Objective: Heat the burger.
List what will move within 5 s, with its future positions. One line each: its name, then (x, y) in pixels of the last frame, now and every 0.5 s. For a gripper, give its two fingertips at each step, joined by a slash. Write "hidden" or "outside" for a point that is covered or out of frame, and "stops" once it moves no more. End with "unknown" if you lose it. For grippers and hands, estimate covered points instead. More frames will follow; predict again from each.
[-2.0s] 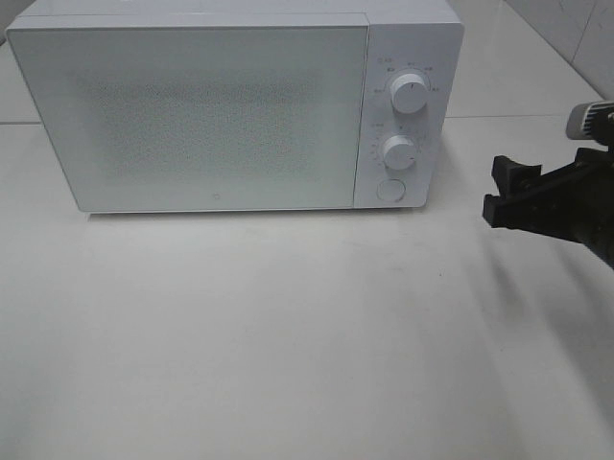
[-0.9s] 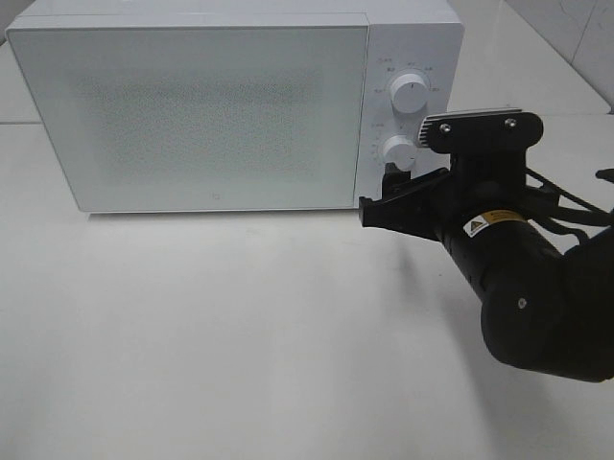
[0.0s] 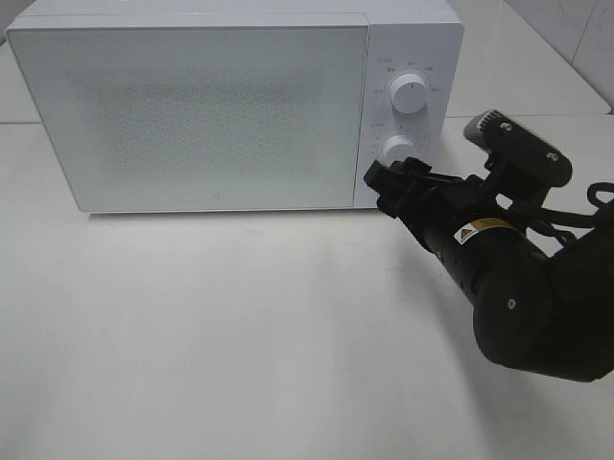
white microwave door: (201, 119) (201, 119) (201, 119) (201, 119) (201, 119) (201, 119) (201, 119) (201, 122) (183, 150) (147, 191) (130, 201)
right gripper: (394, 174)/(400, 176) (406, 198)/(407, 203) (400, 209)/(400, 214) (395, 199)/(395, 205) (393, 189)/(393, 195) (395, 186)/(395, 192) (391, 187)/(391, 192) stops

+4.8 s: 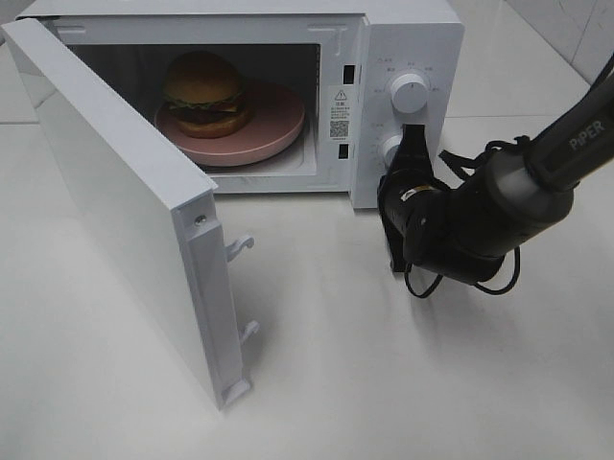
right gripper: (390, 181)/(390, 187) (385, 195)/(384, 201) (380, 209)/(377, 215) (382, 245)/(383, 249) (390, 295)/(396, 298) (406, 293)/(411, 296) (424, 279)/(427, 283) (431, 275)/(434, 279) (418, 266)/(420, 270) (379, 220)/(382, 224) (333, 180)/(339, 192)

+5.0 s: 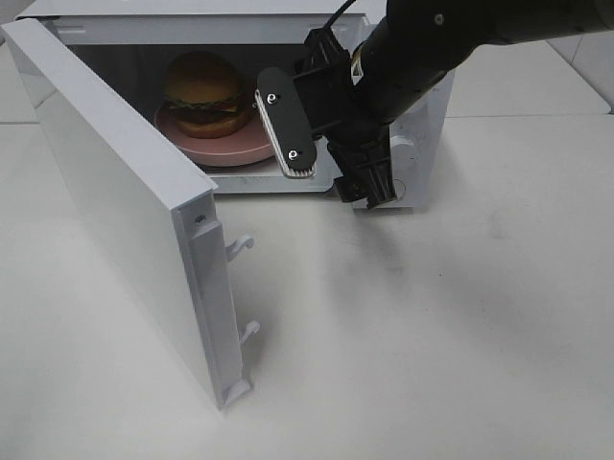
pink plate: (230, 124) (230, 124) (230, 124) (230, 124) (230, 124) (233, 124) (234, 126) (229, 132) (224, 138) (226, 142) (243, 155)
burger: (205, 95) (205, 95) (205, 95) (205, 95) (205, 95) (207, 94) (208, 97) (200, 109) (194, 120) (195, 120) (208, 134)
right gripper: (333, 180)/(339, 192) (280, 159)/(288, 187) (254, 152)/(263, 186) (240, 151)/(248, 188) (235, 150)/(242, 184) (233, 151)/(238, 177) (233, 157)/(236, 172) (235, 165)/(239, 180) (243, 175)/(248, 189) (257, 182)/(262, 196) (277, 198)/(283, 214)

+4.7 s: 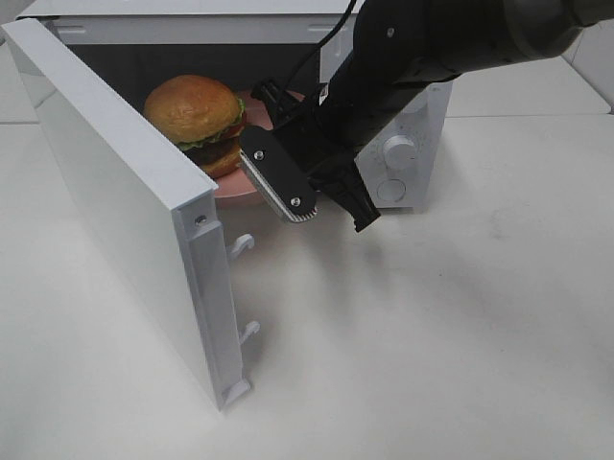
pink plate: (229, 149) (251, 160) (281, 172) (316, 186) (359, 206) (399, 219) (462, 233) (528, 229) (600, 194) (612, 182) hidden
burger: (197, 129) (215, 138) (240, 144) (273, 150) (319, 162) (362, 167) (425, 182) (497, 177) (590, 144) hidden hidden
right gripper: (264, 190)/(270, 205) (285, 204)/(291, 220) (314, 221)/(319, 239) (347, 241)/(356, 261) (388, 269)/(396, 290) (426, 287)/(433, 310) (485, 299)/(493, 324) (547, 292)/(553, 315) outside outside outside

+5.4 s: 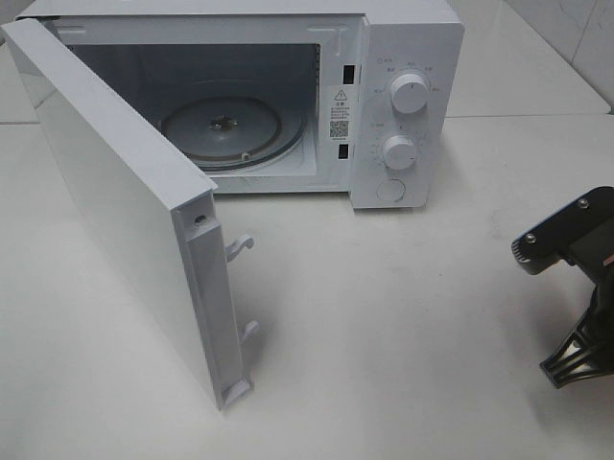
right gripper: (612, 331)/(609, 354) (612, 334)/(602, 358) (612, 337)/(595, 362) (609, 336)/(576, 366) (608, 333)/(571, 364) (611, 329)/(577, 358) (612, 326)/(581, 354) outside outside outside outside

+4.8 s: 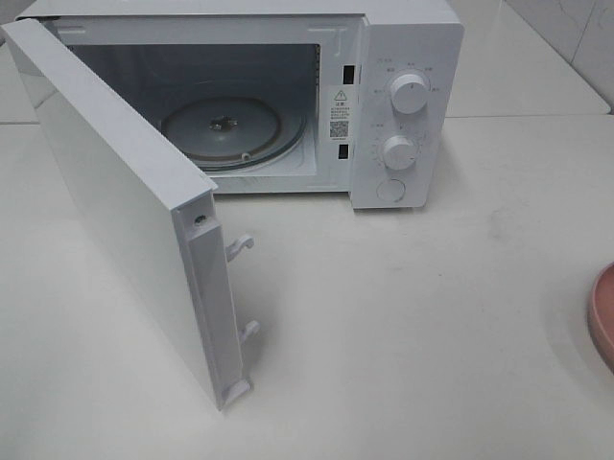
white microwave door: (130, 201) (130, 201) (130, 201) (130, 201) (130, 201) (130, 201) (130, 201) (130, 201) (130, 201) (130, 201) (173, 174)
left gripper: outside outside outside outside outside outside outside outside (0, 170)/(1, 176) (59, 179)/(63, 188) (124, 164)/(129, 172)

